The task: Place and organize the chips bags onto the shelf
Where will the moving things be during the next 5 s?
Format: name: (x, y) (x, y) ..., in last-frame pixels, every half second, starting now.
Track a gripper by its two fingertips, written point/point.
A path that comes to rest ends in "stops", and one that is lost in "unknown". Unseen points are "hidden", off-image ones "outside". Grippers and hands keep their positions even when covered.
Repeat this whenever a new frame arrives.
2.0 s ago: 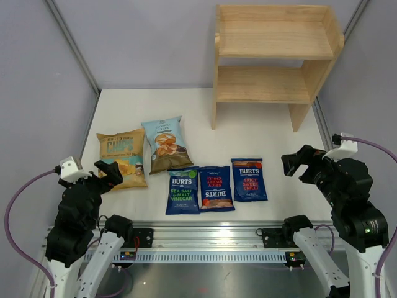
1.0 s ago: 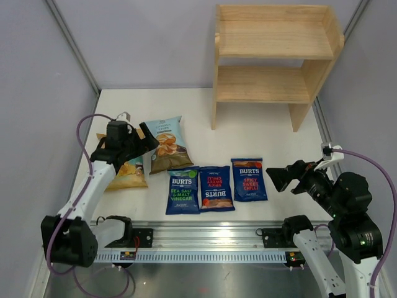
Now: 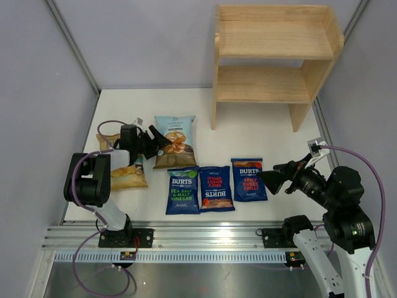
light blue cassava chips bag: (175, 142) (172, 140) (166, 135) (176, 126) (198, 130) (207, 130) (214, 130) (226, 128) (247, 112) (260, 91) (249, 79)
robot's left gripper: (161, 151)/(171, 142) (167, 144)/(168, 143) (160, 140)/(161, 139) (169, 133)/(169, 132) (188, 137)/(188, 136) (202, 137)/(202, 136) (207, 140)/(208, 139) (196, 152)/(205, 141) (165, 156)/(182, 148) (135, 153)/(159, 154) (119, 167)/(142, 171)
robot's right gripper: (258, 172)/(273, 166) (258, 172)/(273, 166) (246, 166)/(256, 164) (228, 155)/(233, 154) (209, 162)/(218, 160) (215, 155)/(225, 153) (220, 154)/(226, 152) (222, 154)/(225, 153) (245, 130)/(248, 131) (260, 106)/(262, 108) (250, 93)/(252, 95)

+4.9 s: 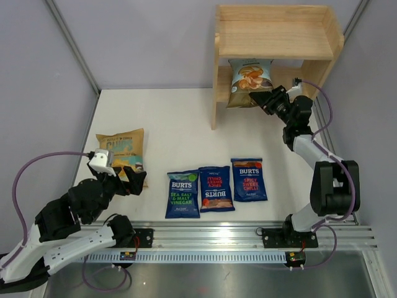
light blue cassava chips bag: (251, 79) (238, 76) (236, 74) (236, 75) (239, 76) (241, 77) stops
robot's left gripper: (121, 168)/(145, 171) (117, 166)/(140, 169) (117, 166)/(140, 169) (117, 166)/(139, 169) (116, 166)/(139, 168) (117, 166)/(139, 169) (116, 166)/(139, 169) (116, 166)/(139, 167) (128, 163)/(153, 164) (105, 159)/(126, 149) (93, 163)/(109, 147)
robot's right gripper: (251, 94)/(253, 96) (238, 91)/(240, 93) (236, 89)/(238, 91) (234, 91)/(239, 98) (238, 93)/(246, 101) (241, 99)/(247, 105) (240, 97)/(244, 101) (245, 93)/(253, 103) (254, 109)/(265, 118) (255, 135)/(267, 139) (247, 147)/(253, 147)

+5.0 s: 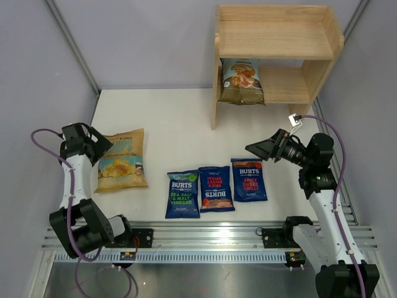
yellow kettle cooked chips bag: (121, 161) (125, 161) (142, 158) (157, 157) (158, 157) (159, 157) (151, 149) (142, 140) (151, 122) (168, 125) (184, 134)
blue and green Burts sea salt and vinegar bag: (183, 194) (183, 194) (183, 194) (190, 200) stops
robot's left gripper: (93, 163)/(109, 147) (103, 162)/(119, 150) (123, 166)/(133, 149) (134, 161)/(143, 144) (132, 145)/(145, 132) (139, 143)/(149, 133) (139, 138)/(139, 137) (128, 115)/(128, 115) (143, 95)/(143, 95) (158, 100)/(158, 100) (171, 103)/(171, 103)
robot's right gripper: (247, 147)/(253, 147) (243, 157)/(247, 151) (241, 163)/(244, 155) (240, 161)/(244, 154) (238, 162)/(242, 155) (236, 166)/(239, 158) (236, 166)/(240, 159) (235, 160)/(240, 154) (224, 152)/(228, 146) (214, 146)/(220, 130) (214, 139)/(220, 119)

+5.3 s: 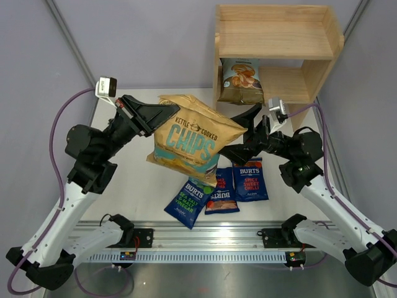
yellow kettle cooked chips bag: (192, 138) (195, 144) (197, 148) (198, 158) (199, 164) (190, 150) (180, 129) (189, 114) (201, 111) (208, 114) (225, 119)
robot's left gripper: (177, 104)/(177, 104) (177, 103)/(177, 103) (166, 109)/(172, 107) (172, 128)/(176, 150) (189, 146)/(183, 168) (183, 153)/(183, 156) (168, 129)/(168, 130) (178, 112)/(178, 111) (188, 114)/(187, 113) (195, 116)/(193, 115) (189, 131)/(193, 126)
robot's right gripper: (216, 147)/(218, 123) (212, 145)/(211, 131) (210, 137)/(210, 135) (212, 145)/(212, 143) (214, 151)/(212, 149) (218, 154)/(208, 134) (232, 144)/(239, 132) (223, 144)/(221, 140) (226, 135)/(223, 130) (227, 133)/(226, 130) (228, 139)/(229, 139)

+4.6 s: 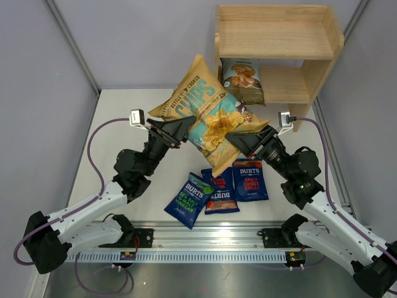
yellow kettle cooked chips bag: (210, 115) (231, 120) (253, 117) (270, 108) (281, 98) (288, 86) (293, 74) (292, 72) (288, 75) (288, 78) (287, 79)
robot's left gripper: (197, 119)/(194, 116) (174, 138)/(181, 133) (148, 155)/(164, 151) (142, 162)/(160, 161) (144, 171)/(163, 170) (142, 173)/(161, 174) (133, 170)/(152, 176) (130, 171)/(149, 178) (129, 172)/(147, 179) stops
robot's right gripper: (227, 134)/(227, 133) (238, 143)/(238, 142) (259, 137)/(259, 138) (275, 124)/(274, 127) (284, 114)/(282, 117) (293, 99)/(291, 102) (295, 85)/(294, 89) (293, 81)/(292, 84) (291, 86)/(290, 90) (291, 86)/(290, 96) (291, 87)/(291, 103)

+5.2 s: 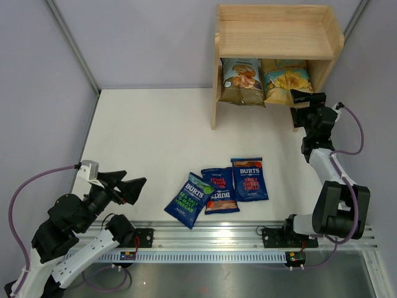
blue and green Burts sea salt and vinegar bag: (190, 200) (190, 200) (190, 200) (190, 200) (190, 197) (186, 184) (186, 165) (188, 155) (190, 155) (188, 165) (186, 184)
robot's left gripper: (126, 171)/(145, 177) (147, 168)/(167, 172) (173, 174)/(193, 179) (177, 189)/(194, 194) (186, 190)/(191, 192) (185, 180)/(185, 180) (180, 160)/(180, 160) (183, 151)/(183, 151) (183, 151)/(184, 151) (171, 153)/(184, 164) (185, 173)/(185, 191)
robot's right gripper: (293, 91)/(293, 108) (293, 104)/(297, 121) (257, 138)/(266, 145) (239, 169)/(242, 163) (239, 178)/(239, 169) (236, 176)/(238, 169) (211, 177)/(215, 171) (198, 175)/(204, 168) (190, 170)/(191, 168) (193, 184)/(193, 181) (200, 201)/(198, 198)

